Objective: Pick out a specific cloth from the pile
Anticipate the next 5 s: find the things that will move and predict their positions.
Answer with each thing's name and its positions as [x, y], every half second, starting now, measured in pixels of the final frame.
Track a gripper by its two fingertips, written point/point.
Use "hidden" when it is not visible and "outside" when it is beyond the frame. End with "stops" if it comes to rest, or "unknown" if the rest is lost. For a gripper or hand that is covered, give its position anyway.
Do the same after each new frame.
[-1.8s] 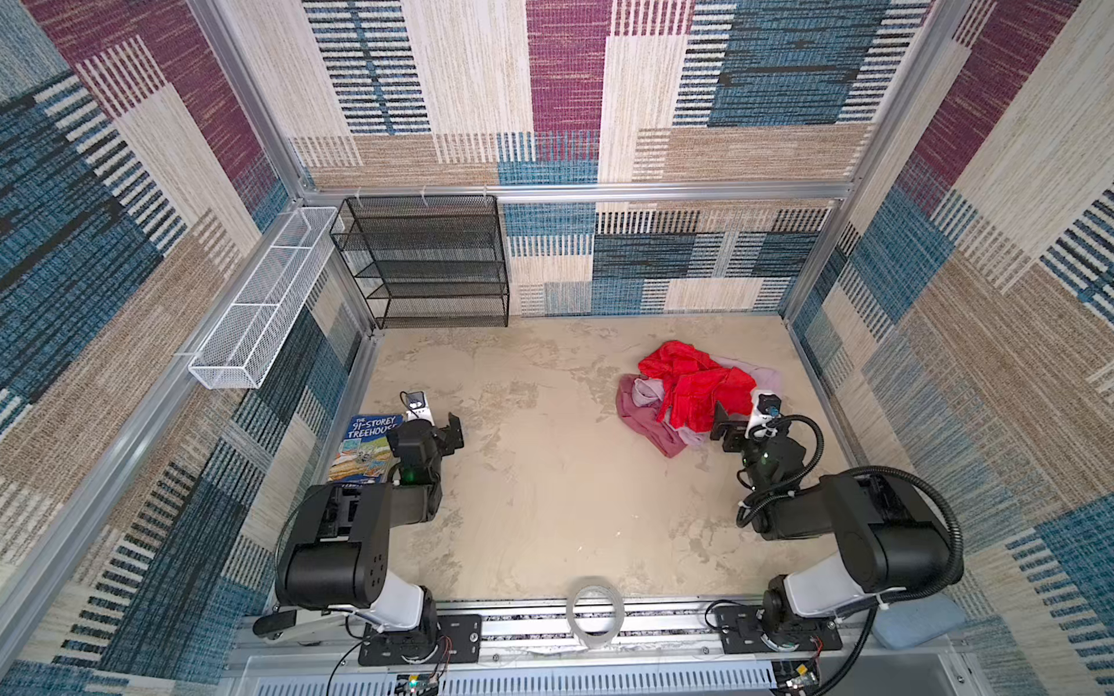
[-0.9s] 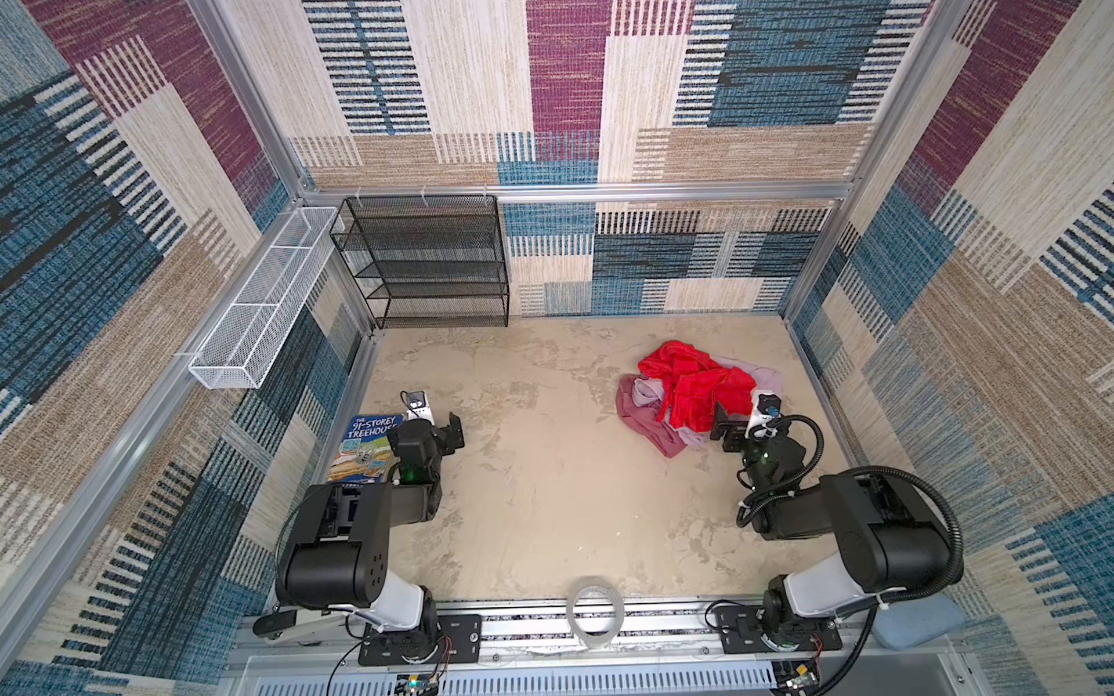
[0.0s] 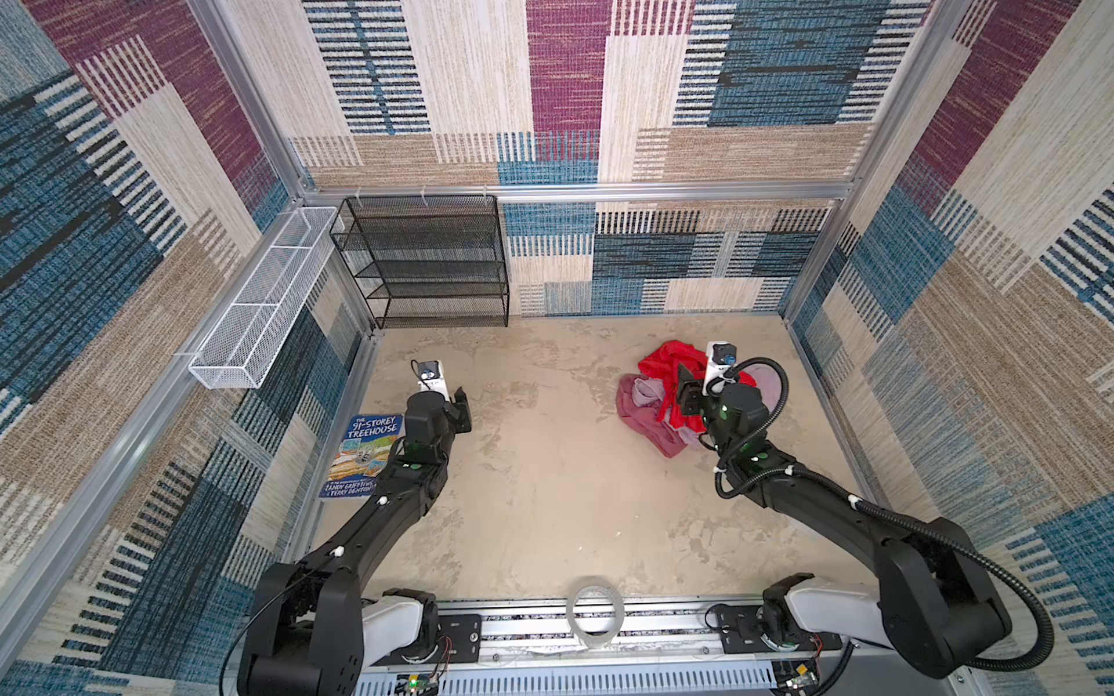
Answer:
dusty pink cloth: [649, 416] [649, 416] [649, 416] [649, 416] [655, 405] [671, 390] [688, 376] [704, 361] [706, 343] [702, 329] [635, 337]
red cloth: [696, 383] [696, 383] [696, 383] [698, 383] [702, 381] [714, 383] [728, 384] [741, 382] [741, 383] [735, 385] [713, 381]
pale lilac cloth: [712, 398] [712, 398] [712, 398] [712, 398] [718, 398] [725, 399] [731, 400] [735, 400] [731, 403] [721, 404] [711, 405]
robot's left gripper: [436, 393]/[461, 390] [461, 406]/[484, 403] [466, 407]/[489, 404] [468, 408]/[490, 405] [467, 403]/[489, 400] [469, 398]/[491, 395] [468, 396]/[490, 393] [468, 395]/[490, 392] [471, 393]/[492, 390] [466, 374]/[487, 369] [448, 376]/[470, 369]
robot's right gripper: [678, 367]/[708, 365] [620, 415]/[640, 409] [621, 418]/[637, 414] [631, 415]/[632, 415] [645, 381]/[646, 381] [684, 352]/[684, 352] [726, 327]/[727, 327] [739, 306]/[740, 306] [747, 276]/[748, 276] [735, 252]/[736, 252] [650, 257]/[651, 256]

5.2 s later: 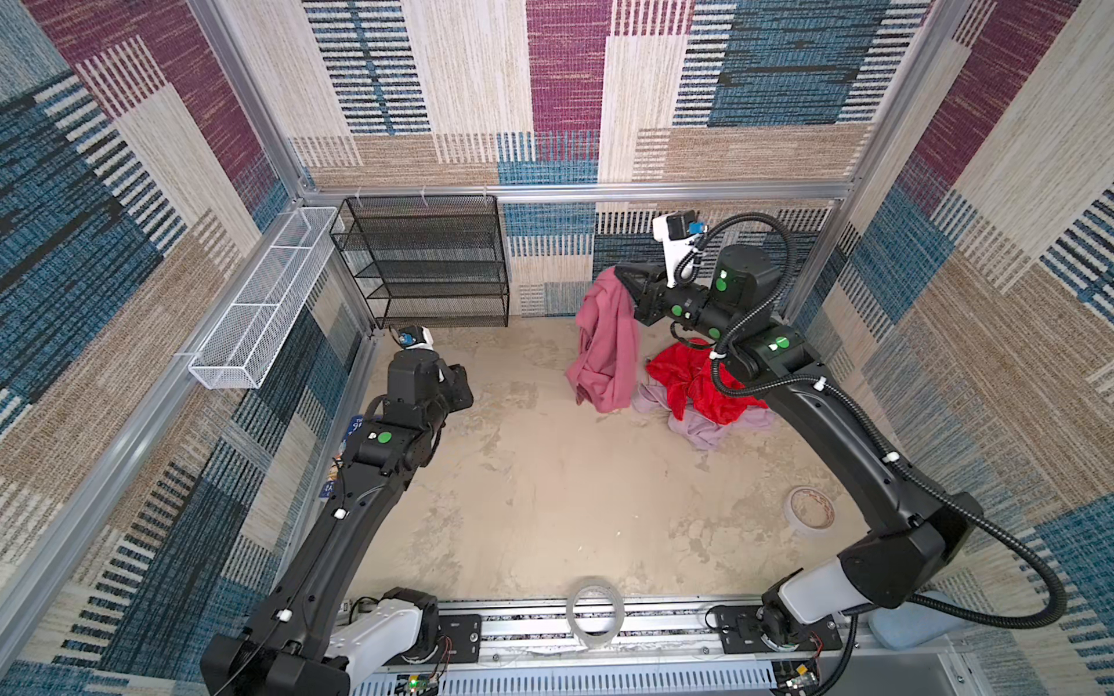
dusty pink cloth: [604, 343] [526, 371] [484, 389] [482, 419] [484, 416] [482, 414] [482, 414] [481, 413] [481, 414] [487, 431] [484, 436]
robot's left gripper: [441, 377]/[463, 371] [412, 396]/[438, 388] [385, 427]/[414, 417] [404, 428]/[431, 419] [462, 452]/[482, 446] [495, 458]/[515, 455] [503, 454]/[521, 451] [512, 451]/[513, 451] [511, 443]/[512, 443] [499, 430]/[500, 430] [480, 413]/[482, 413]
robot's right gripper: [617, 269]/[617, 269] [513, 298]/[514, 298] [461, 328]/[462, 327] [464, 362]/[471, 357] [516, 379]/[525, 374] [561, 397]/[571, 393] [573, 398]/[585, 394] [588, 399]/[600, 395] stops

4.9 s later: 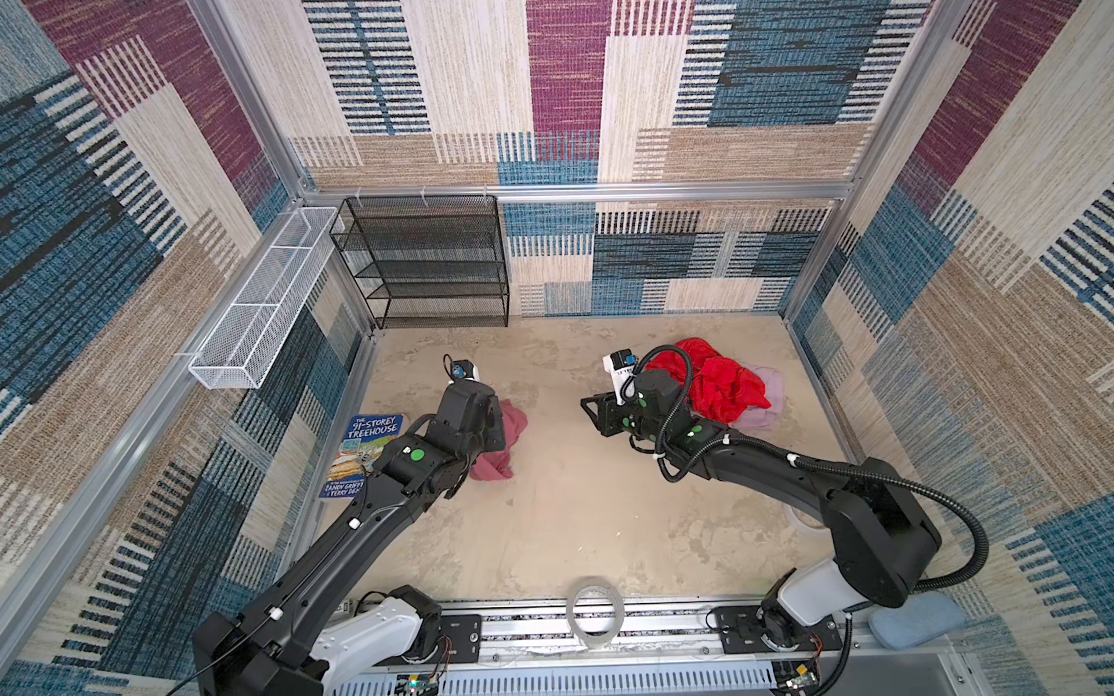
robot's left gripper: [485, 417]/[486, 417] [457, 401]/[459, 400] [450, 389]/[452, 388] [473, 396]/[474, 395] [470, 389]/[480, 384] [455, 403]/[468, 398] [501, 390]/[514, 387] [515, 393]/[528, 392] [508, 405]/[521, 403] [508, 408]/[512, 408] [512, 383]/[514, 383]

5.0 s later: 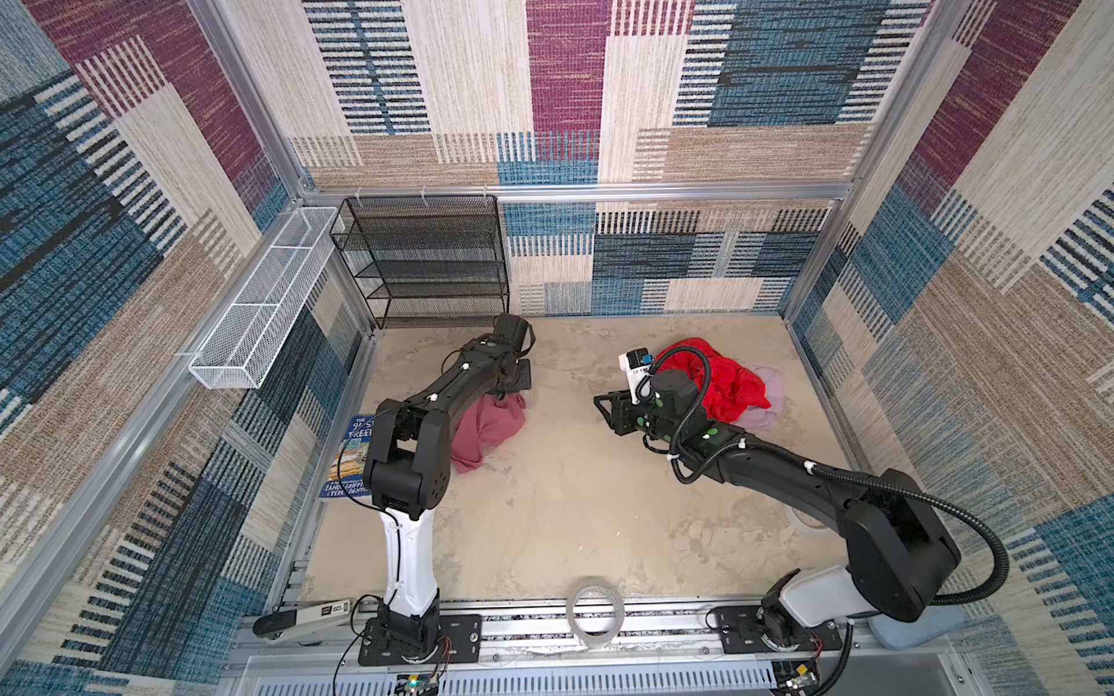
robot's left gripper: [512, 383]/[514, 383] [490, 378]/[491, 378] [452, 426]/[453, 426] [435, 454]/[437, 453] [435, 450]/[444, 445] [429, 443]/[440, 438] [418, 424]/[446, 412] [414, 426]/[443, 419] [413, 422]/[443, 419] [425, 421]/[453, 419] [427, 419]/[455, 418]
robot's right gripper: [595, 400]/[608, 396] [594, 400]/[607, 396] [590, 402]/[602, 399] [584, 398]/[596, 394] [588, 403]/[600, 400] [593, 393]/[605, 389] [648, 372]/[691, 368] [720, 393]/[766, 400] [726, 401]/[772, 410] [732, 404]/[779, 414] [727, 394]/[773, 400]

